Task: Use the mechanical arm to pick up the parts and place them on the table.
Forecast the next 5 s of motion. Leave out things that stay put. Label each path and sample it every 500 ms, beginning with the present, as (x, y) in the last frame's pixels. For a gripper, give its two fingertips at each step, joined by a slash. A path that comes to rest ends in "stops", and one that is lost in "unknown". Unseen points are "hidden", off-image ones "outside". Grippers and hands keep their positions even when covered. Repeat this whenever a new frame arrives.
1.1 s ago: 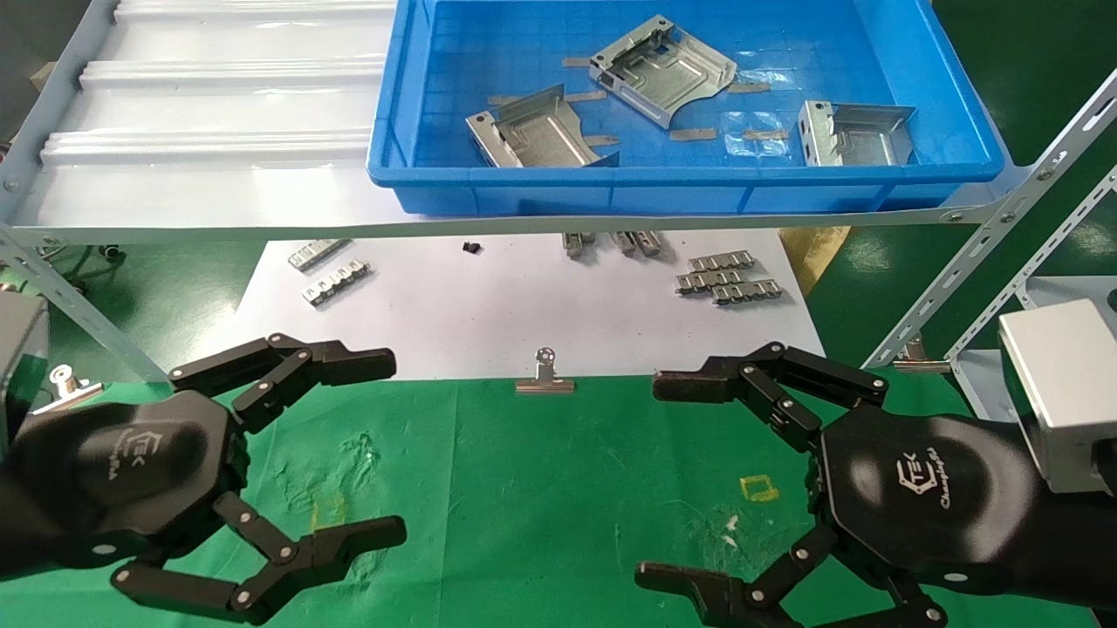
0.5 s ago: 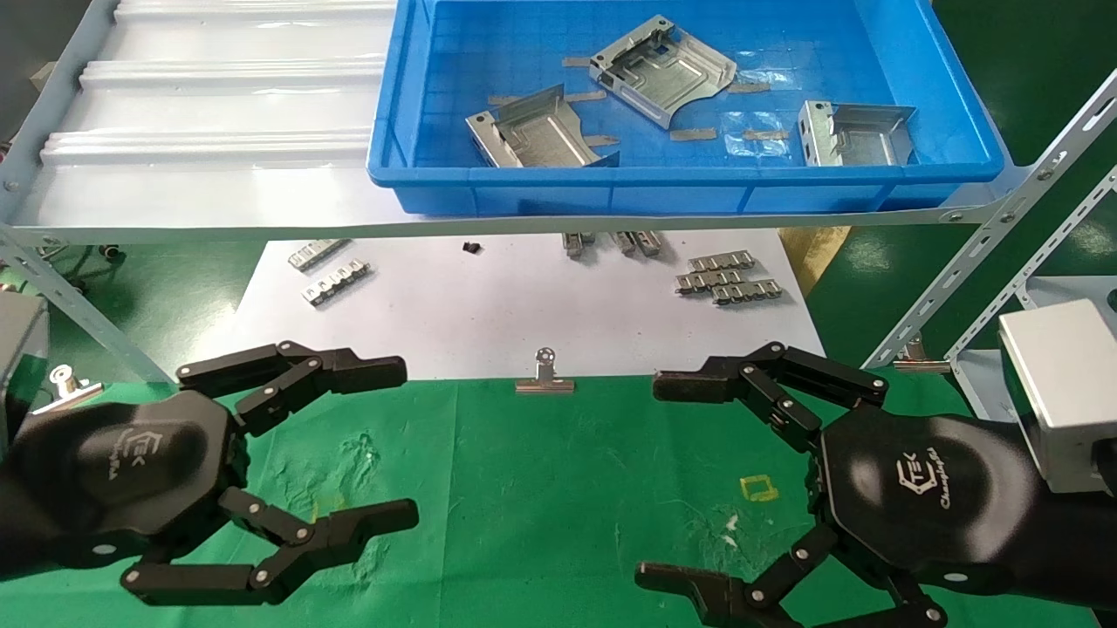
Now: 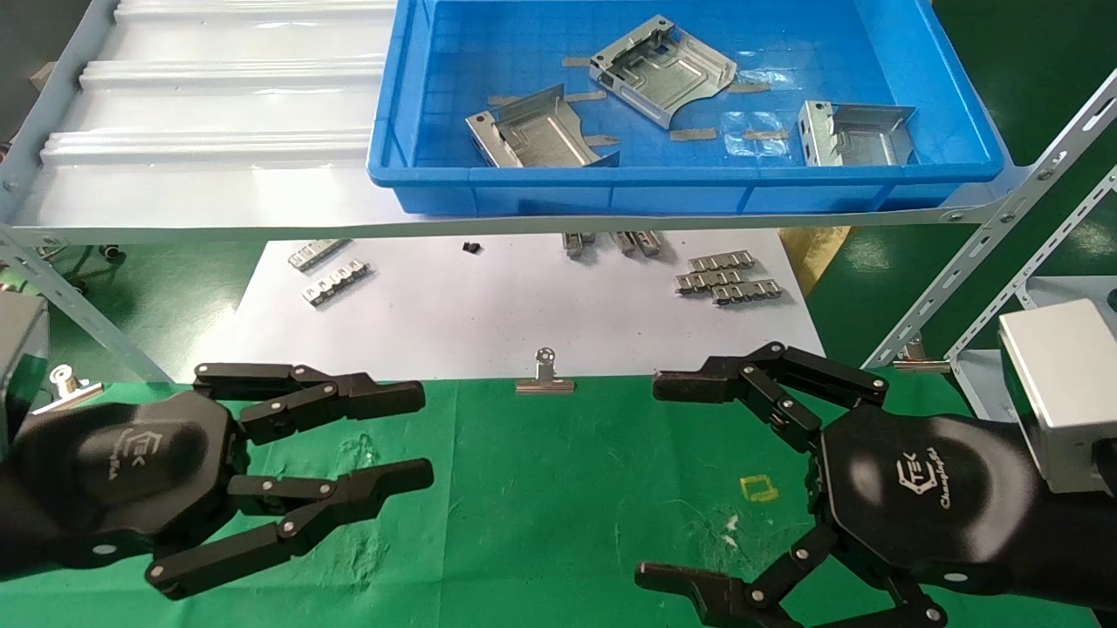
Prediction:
silver sheet-metal bracket: (661, 72) (661, 72) (661, 72) (661, 72) (659, 70) (663, 53) (672, 25) (705, 91) (776, 297) (828, 472) (797, 492)
robot's left gripper: (413, 455)/(409, 375) (420, 425)/(418, 399) (420, 415)/(420, 408) (420, 415)/(420, 408) (420, 415)/(420, 408) (420, 415)/(420, 408) (420, 415)/(420, 408) (420, 421)/(419, 403) (415, 449)/(411, 379) (400, 482)/(396, 358) (391, 495)/(388, 350)
robot's right gripper: (659, 595)/(662, 436) (636, 283)/(672, 194) (587, 120)/(638, 70) (581, 109)/(633, 66) (590, 105)/(629, 76) (602, 102)/(618, 90) (603, 67)/(611, 60) (647, 130)/(651, 119) (755, 349)/(755, 335) (807, 547)/(805, 533) (779, 569)/(776, 558)

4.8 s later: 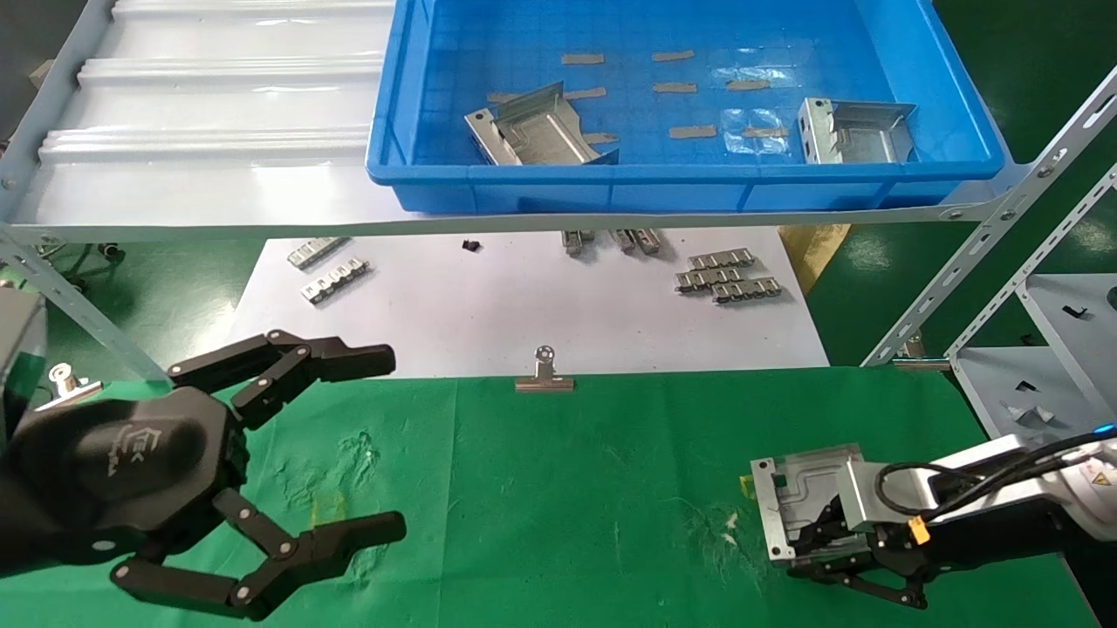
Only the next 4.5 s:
silver sheet-metal bracket: (813, 502) (771, 476) (763, 471) stops
robot's right gripper: (794, 573)/(791, 561) (762, 552)/(759, 540) (770, 538)/(765, 520) (732, 478)/(730, 433) (715, 473)/(717, 402) (668, 494)/(673, 409) (640, 505)/(648, 409) (640, 529)/(648, 411) (658, 594)/(660, 437) (662, 615)/(663, 446)

